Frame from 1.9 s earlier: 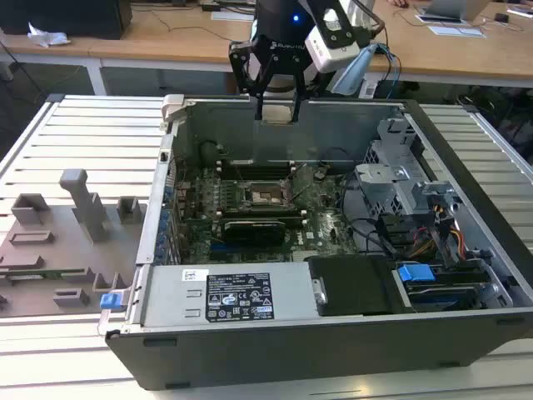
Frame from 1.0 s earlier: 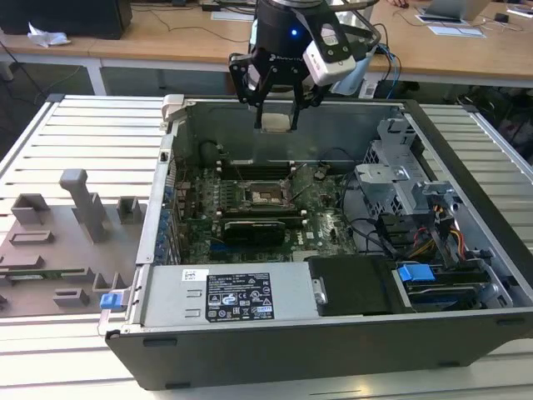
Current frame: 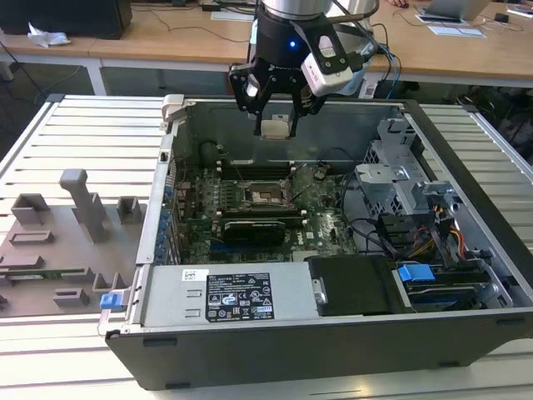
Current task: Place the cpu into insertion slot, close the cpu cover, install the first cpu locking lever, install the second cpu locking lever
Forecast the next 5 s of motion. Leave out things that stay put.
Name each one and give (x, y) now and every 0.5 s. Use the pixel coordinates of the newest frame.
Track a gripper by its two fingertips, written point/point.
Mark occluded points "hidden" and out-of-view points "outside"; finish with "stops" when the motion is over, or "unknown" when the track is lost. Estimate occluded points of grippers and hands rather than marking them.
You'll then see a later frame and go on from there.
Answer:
silver cpu chip: (275, 130) (274, 134) (274, 137) (274, 139) (273, 141) (273, 144) (273, 146) (273, 148) (272, 150) stops
gripper: (289, 135)/(260, 134) (288, 139)/(260, 138) (288, 142)/(260, 140) (288, 144)/(260, 142) (288, 146)/(259, 145) (287, 148)/(259, 146) (287, 150)/(259, 149) (287, 151)/(259, 150) (287, 153)/(259, 152) stops

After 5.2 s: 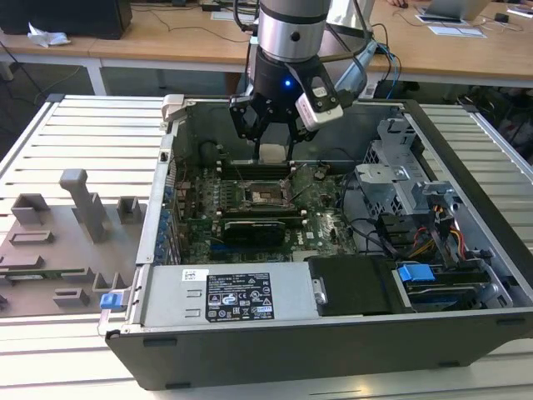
silver cpu chip: (272, 154) (272, 156) (272, 159) (272, 161) (271, 164) (271, 166) (271, 168) (271, 170) (270, 171) stops
gripper: (286, 158)/(259, 157) (286, 161)/(259, 160) (285, 162)/(258, 162) (285, 165)/(258, 164) (285, 167)/(258, 167) (284, 170)/(258, 169) (284, 172)/(258, 171) (284, 174)/(258, 173) (284, 176)/(258, 175) stops

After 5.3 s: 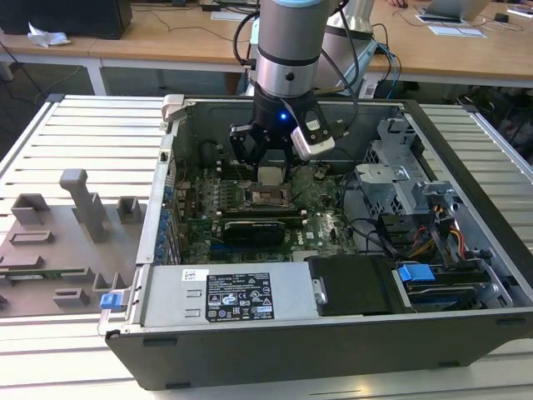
silver cpu chip: (270, 176) (270, 178) (269, 180) (269, 182) (269, 184) (269, 185) (269, 187) (269, 189) stops
gripper: (283, 180)/(257, 180) (283, 183)/(257, 182) (283, 184)/(257, 183) (282, 186)/(257, 185) (282, 187)/(257, 187) (282, 189)/(257, 188) (282, 191)/(257, 190) (282, 192)/(257, 191) (281, 194)/(257, 194) stops

